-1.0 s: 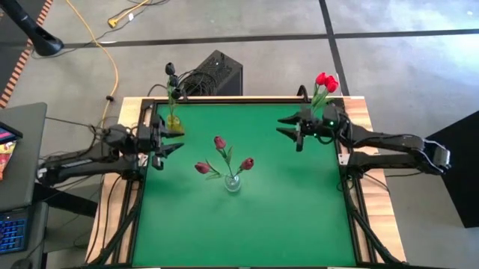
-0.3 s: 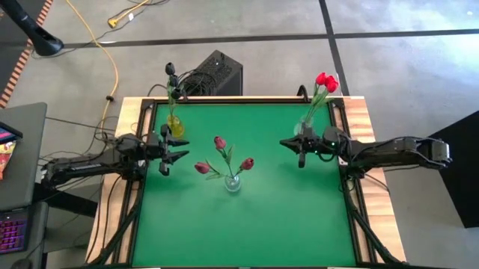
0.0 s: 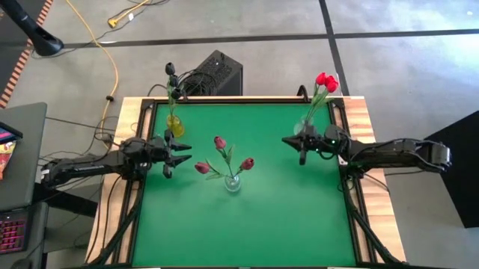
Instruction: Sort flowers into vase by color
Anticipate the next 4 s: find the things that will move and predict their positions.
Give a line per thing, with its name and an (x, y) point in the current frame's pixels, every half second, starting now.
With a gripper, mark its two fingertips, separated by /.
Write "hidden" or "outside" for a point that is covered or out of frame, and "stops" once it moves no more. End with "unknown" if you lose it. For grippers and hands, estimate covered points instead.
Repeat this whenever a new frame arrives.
robot's left gripper: (192, 149)/(192, 156) (192, 146)/(193, 153) (188, 144)/(190, 151) (186, 140)/(188, 147) stops

